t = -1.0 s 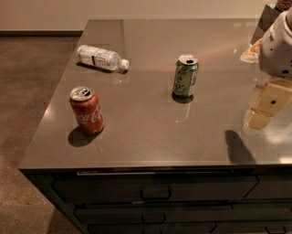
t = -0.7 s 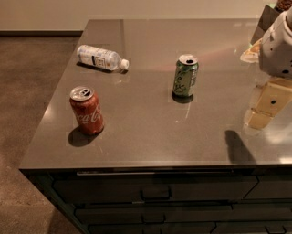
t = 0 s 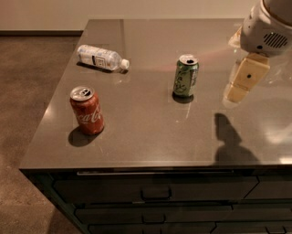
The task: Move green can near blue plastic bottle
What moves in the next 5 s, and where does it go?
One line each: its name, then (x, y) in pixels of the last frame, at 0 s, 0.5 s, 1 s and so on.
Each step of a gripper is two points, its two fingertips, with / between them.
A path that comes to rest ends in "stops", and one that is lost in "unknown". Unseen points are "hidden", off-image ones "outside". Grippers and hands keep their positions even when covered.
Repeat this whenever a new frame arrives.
green soda can: (185, 76) (185, 76) (185, 76) (185, 76) (185, 76) (185, 75) (186, 74) (176, 63) (160, 54) (145, 53) (137, 55)
robot gripper: (229, 105)/(230, 43) (211, 90)/(224, 42) (198, 84)/(215, 46) (187, 83)/(205, 51) (177, 81)/(195, 57) (176, 81)/(192, 59) (175, 73)/(186, 61) (165, 61)/(175, 50) (149, 53)/(160, 42) (134, 52)/(146, 41) (126, 54)/(138, 44)

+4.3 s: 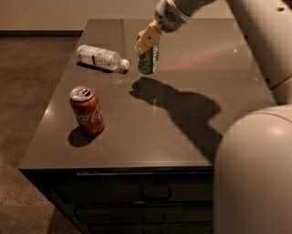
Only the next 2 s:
green soda can: (148, 52) (140, 55) (131, 57) (126, 59) (125, 59)
robot gripper: (137, 51)/(148, 41) (129, 53)/(140, 43) (121, 56)/(133, 45) (115, 58)/(128, 47) (113, 60)/(130, 46)

